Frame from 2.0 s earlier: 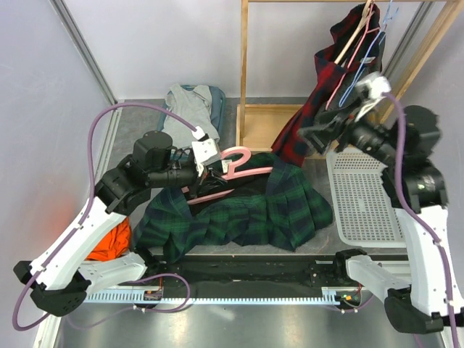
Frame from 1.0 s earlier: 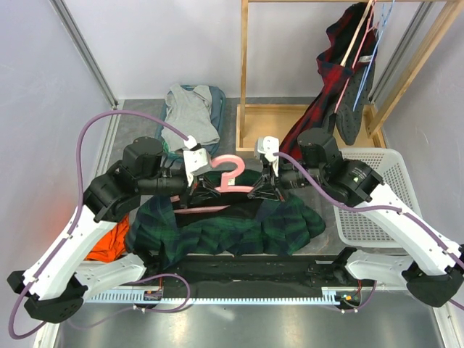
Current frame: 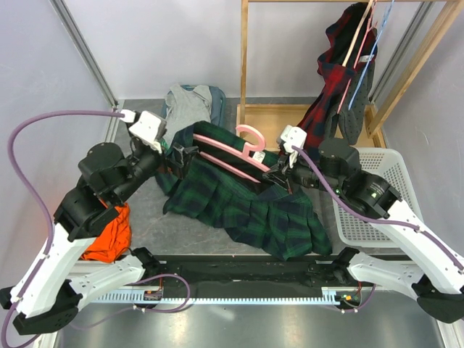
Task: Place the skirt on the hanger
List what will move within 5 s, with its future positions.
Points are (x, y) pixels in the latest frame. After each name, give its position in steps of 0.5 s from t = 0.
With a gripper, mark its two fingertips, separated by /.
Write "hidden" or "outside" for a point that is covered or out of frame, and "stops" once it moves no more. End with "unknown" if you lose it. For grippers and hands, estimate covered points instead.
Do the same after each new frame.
green plaid skirt: (245, 194) (250, 188) (256, 182) (260, 179) (260, 180) (259, 180) (259, 179) (258, 179) (260, 180) (272, 176) (290, 158)
pink plastic hanger: (236, 155) (244, 148) (251, 140) (256, 136) (255, 138) (255, 139) (255, 141) (255, 143) (257, 144) (272, 137) (301, 124)
robot's left gripper: (169, 130)/(197, 146) (154, 124)/(185, 134) (163, 120)/(194, 129) (193, 107)/(220, 116) (216, 111)/(221, 113) (217, 114)/(217, 114) (204, 113)/(227, 121) (217, 121)/(217, 121) (232, 137)/(232, 137) (241, 142)/(243, 145) (235, 120)/(253, 141)
robot's right gripper: (266, 172)/(266, 172) (282, 160)/(282, 160) (287, 159)/(287, 159) (285, 162)/(285, 162) (284, 163)/(284, 163) (284, 163)/(284, 163) (284, 164)/(284, 164) (283, 163)/(283, 163) (277, 163)/(277, 163) (293, 157)/(293, 157) (322, 151)/(322, 151)

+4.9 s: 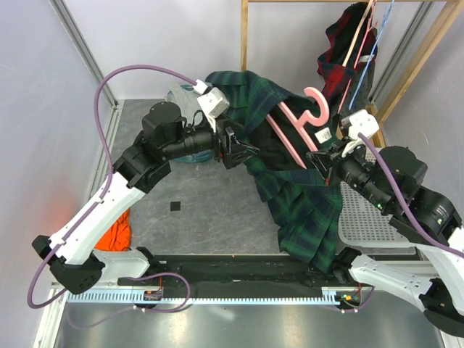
green plaid skirt: (286, 161) (300, 153) (295, 139) (269, 117) (254, 116) (255, 107) (270, 96) (276, 88) (276, 84) (280, 85) (291, 98)
pink plastic hanger: (295, 128) (315, 114) (313, 95) (288, 71) (268, 70) (270, 61) (283, 45) (287, 34) (289, 29) (291, 29) (296, 38)
red plaid skirt: (332, 87) (334, 87) (333, 84) (328, 76) (326, 87) (327, 94) (329, 97) (329, 97) (328, 97) (331, 98) (342, 102)
pink wire hanger: (358, 58) (360, 58) (359, 55) (355, 48) (354, 54) (358, 57) (362, 58) (362, 58) (362, 57) (364, 57) (368, 57)
dark gray dotted garment: (352, 101) (353, 101) (355, 97) (357, 86) (353, 93) (353, 99) (353, 101) (349, 102) (348, 102) (351, 101) (362, 100)
robot's left gripper: (245, 129)/(258, 149) (209, 112)/(233, 129) (200, 123)/(226, 135) (187, 131)/(213, 142) (183, 131)/(210, 142) (182, 132)/(209, 142) (181, 133)/(209, 143) (182, 138)/(209, 148) stops
robot's right gripper: (311, 152)/(311, 152) (338, 144)/(338, 144) (313, 120)/(313, 120) (290, 99)/(290, 99) (262, 101)/(262, 101) (265, 95)/(265, 95) (295, 70)/(295, 70) (293, 59)/(293, 59) (297, 49)/(297, 49) (296, 46)/(299, 46) (311, 29)/(333, 29)

